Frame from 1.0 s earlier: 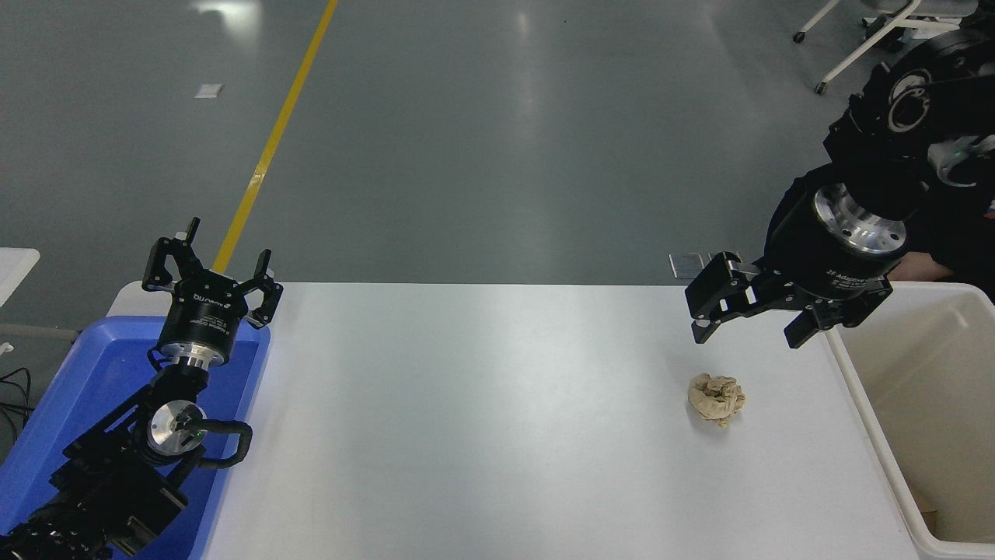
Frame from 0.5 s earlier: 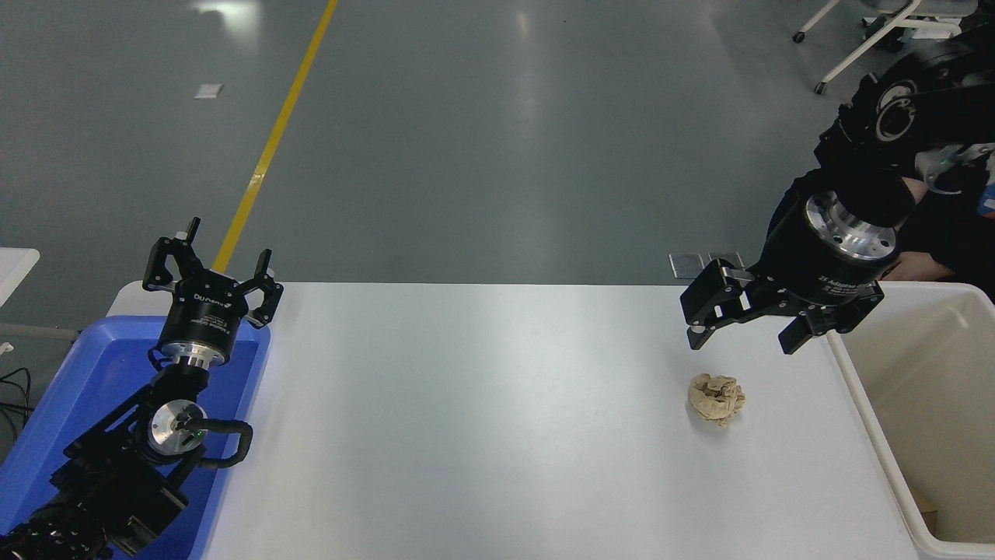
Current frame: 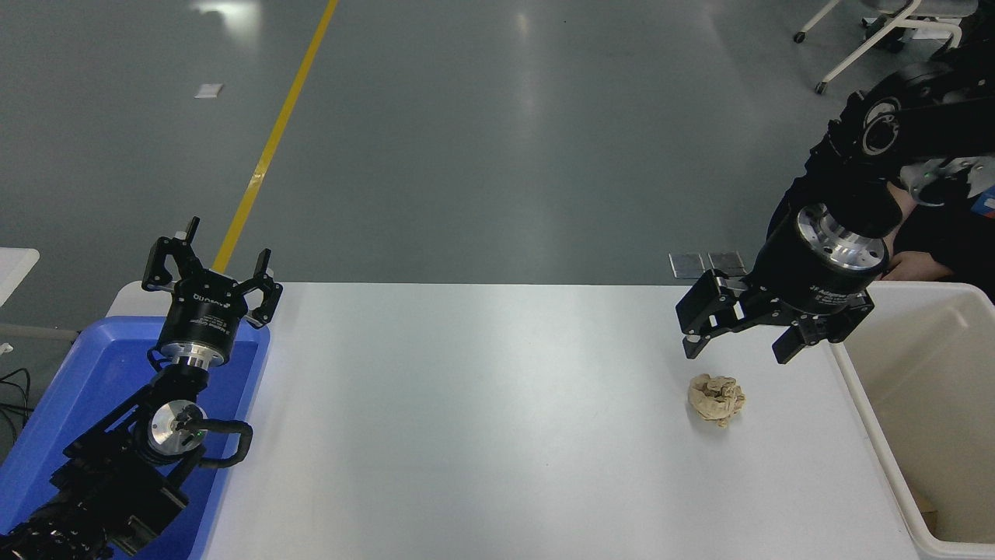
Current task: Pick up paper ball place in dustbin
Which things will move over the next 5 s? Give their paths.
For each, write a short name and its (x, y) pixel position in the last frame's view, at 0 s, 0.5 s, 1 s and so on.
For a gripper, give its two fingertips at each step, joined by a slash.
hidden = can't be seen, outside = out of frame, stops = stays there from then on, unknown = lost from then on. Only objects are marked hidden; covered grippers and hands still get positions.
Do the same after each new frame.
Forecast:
crumpled brown paper ball: (717, 400) (717, 400) (717, 400) (717, 400) (717, 400) (717, 400) (717, 400) (717, 400) (715, 400) (729, 382) (760, 324)
robot's right gripper: (692, 347)/(775, 353) (687, 345)/(769, 351) (686, 339)/(768, 345) (683, 326)/(764, 332) (698, 303)/(774, 315) (711, 344)/(783, 359) (714, 366)/(778, 383) (701, 369)/(761, 391) (709, 384)/(744, 399) (731, 378)/(731, 378) (776, 314)/(776, 314)

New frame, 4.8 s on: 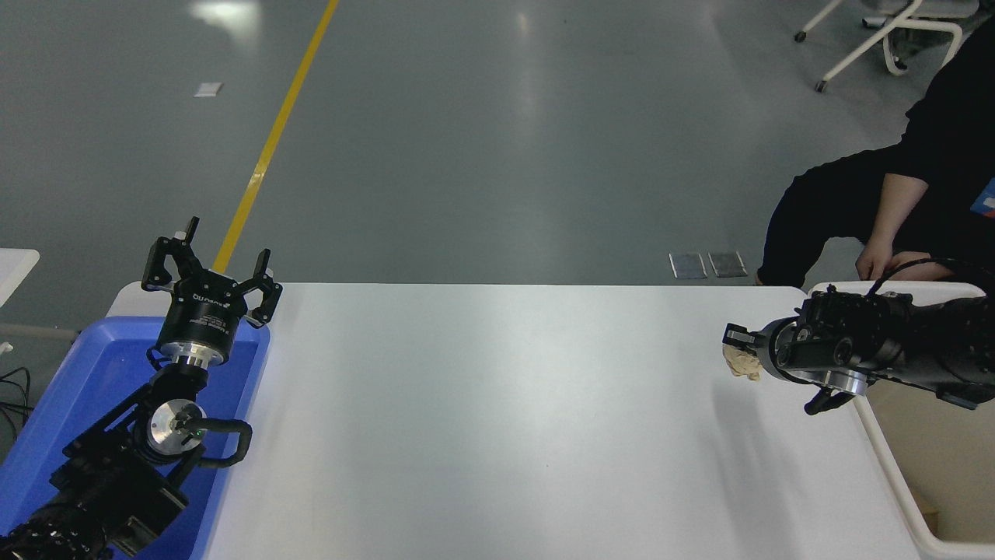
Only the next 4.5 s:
crumpled brown paper ball: (746, 358) (778, 278) (817, 220) (872, 192) hidden (990, 359) (986, 383) hidden hidden hidden
robot's right gripper: (755, 348)/(755, 348) (791, 267)/(791, 267) (834, 197)/(834, 197) (885, 183)/(885, 183) outside outside outside (989, 379)/outside (952, 298)/outside (795, 175)/(850, 215)

